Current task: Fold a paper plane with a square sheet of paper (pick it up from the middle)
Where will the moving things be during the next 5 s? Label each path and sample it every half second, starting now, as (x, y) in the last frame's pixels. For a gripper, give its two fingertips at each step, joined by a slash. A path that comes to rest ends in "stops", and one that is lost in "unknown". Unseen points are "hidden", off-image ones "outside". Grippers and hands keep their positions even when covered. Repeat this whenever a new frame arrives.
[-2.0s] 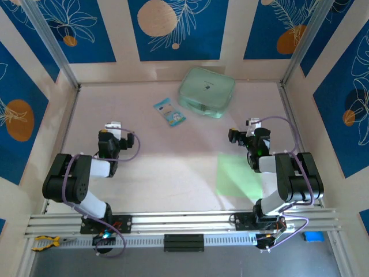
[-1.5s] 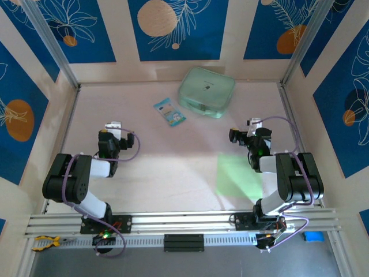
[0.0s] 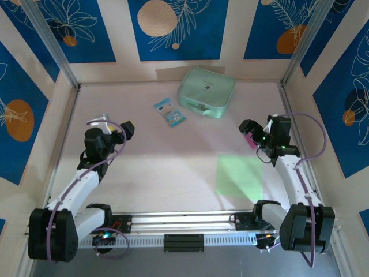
light green paper sheet: (239, 175) (239, 175) (233, 175) (216, 174) (208, 173) (203, 173) (190, 172) (177, 171) stops
robot's left gripper: (112, 127)/(129, 122) (144, 145)/(156, 141) (141, 149)/(154, 145) (134, 153)/(149, 148) (139, 154)/(151, 148) (138, 156)/(151, 150) (133, 157)/(146, 151) (143, 164)/(155, 160) (165, 164)/(179, 166) (168, 164)/(184, 168) (165, 166)/(183, 170)
robot's right gripper: (244, 126)/(258, 138) (231, 150)/(245, 163) (222, 159)/(236, 172) (200, 155)/(212, 169) (209, 150)/(222, 159) (197, 160)/(210, 168) (170, 157)/(184, 165) (176, 148)/(189, 155) (209, 152)/(224, 160) (212, 156)/(228, 164) (213, 157)/(228, 165)

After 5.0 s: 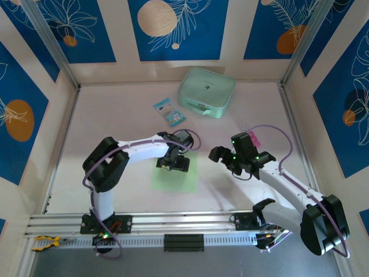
light green paper sheet: (175, 171) (175, 171) (174, 171) (174, 171) (174, 171) (177, 169) (183, 166) (198, 159) (200, 160) (196, 163) (191, 166)
robot's left gripper: (165, 166)/(183, 169) (165, 167)/(182, 170) (165, 167)/(182, 169) (165, 167)/(182, 169) (165, 167)/(181, 169) (171, 167)/(177, 168) (178, 164)/(183, 164) (196, 154)/(199, 152) (197, 156)/(199, 154) (190, 160)/(193, 158) (184, 163)/(188, 161)
robot's right gripper: (213, 157)/(228, 165) (213, 159)/(228, 168) (212, 159)/(228, 168) (212, 158)/(228, 167) (212, 159)/(228, 167) (213, 158)/(230, 165) (218, 154)/(235, 162) (214, 152)/(228, 158) (213, 155)/(226, 160) (210, 157)/(222, 162) (207, 156)/(220, 160)

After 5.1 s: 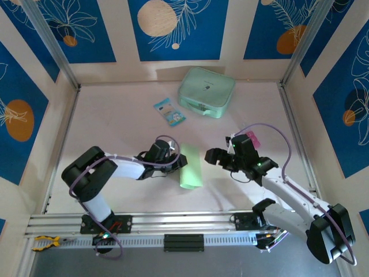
robot's left gripper: (183, 164)/(187, 162) (182, 166)/(189, 163) (176, 166)/(184, 165) (173, 167)/(180, 166) (172, 166)/(180, 166) (174, 165)/(182, 164) (174, 166)/(182, 165) (173, 166)/(180, 166) (172, 166)/(179, 166) (172, 166)/(180, 165) (172, 164)/(184, 163)
robot's right gripper: (207, 156)/(220, 161) (207, 158)/(220, 162) (203, 159)/(215, 164) (199, 161)/(210, 166) (197, 163)/(205, 167) (195, 165)/(203, 168) (194, 165)/(201, 168) (192, 165)/(199, 168) (189, 167)/(192, 168) stops

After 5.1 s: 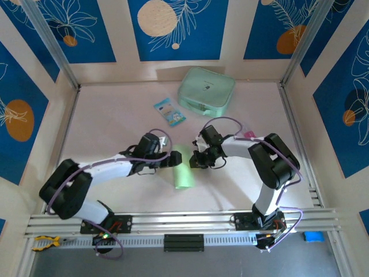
robot's left gripper: (168, 162)/(181, 159) (168, 159)/(178, 157) (171, 165)/(179, 161) (176, 164)/(183, 162) (174, 165)/(182, 163) stops
robot's right gripper: (191, 167)/(193, 167) (191, 166)/(193, 166) (192, 166)/(194, 166) (192, 166)/(194, 167) (193, 166)/(195, 167) (192, 163)/(195, 163) (203, 153)/(206, 154) (203, 155)/(205, 157) (203, 157)/(206, 159) stops

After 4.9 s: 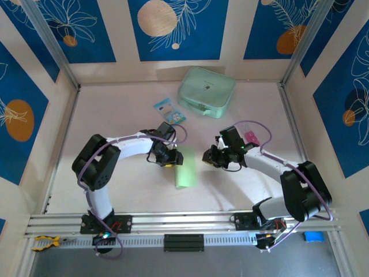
light green paper sheet: (186, 166) (186, 166) (186, 166) (186, 166) (186, 166) (186, 166) (186, 166) (186, 166) (193, 163) stops
robot's left gripper: (173, 166)/(181, 165) (173, 166)/(181, 165) (173, 166)/(181, 166) (173, 166)/(181, 166) (173, 166)/(181, 166) (173, 166)/(181, 166) (173, 166)/(181, 166) (173, 166)/(181, 165) (182, 152)/(186, 152) (192, 158)/(192, 158) (188, 164)/(188, 164)
robot's right gripper: (204, 160)/(206, 161) (203, 160)/(206, 161) (203, 160)/(206, 162) (202, 161)/(204, 162) (199, 163)/(202, 165) (198, 163)/(200, 164) (191, 165)/(192, 165) (189, 164)/(190, 164) (197, 161)/(197, 161) stops

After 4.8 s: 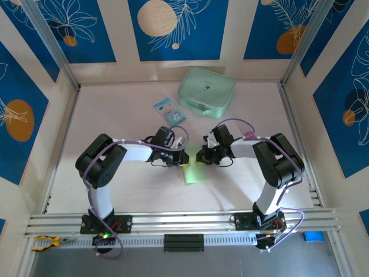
robot's left gripper: (189, 163)/(190, 163) (186, 164)/(186, 164) (186, 169)/(187, 169) (185, 171)/(186, 171) (187, 173)/(188, 173) (184, 176)/(185, 175) (188, 176)/(190, 176) (183, 180)/(184, 180) (187, 178)/(188, 178) (185, 182)/(187, 182) (182, 186)/(183, 186)

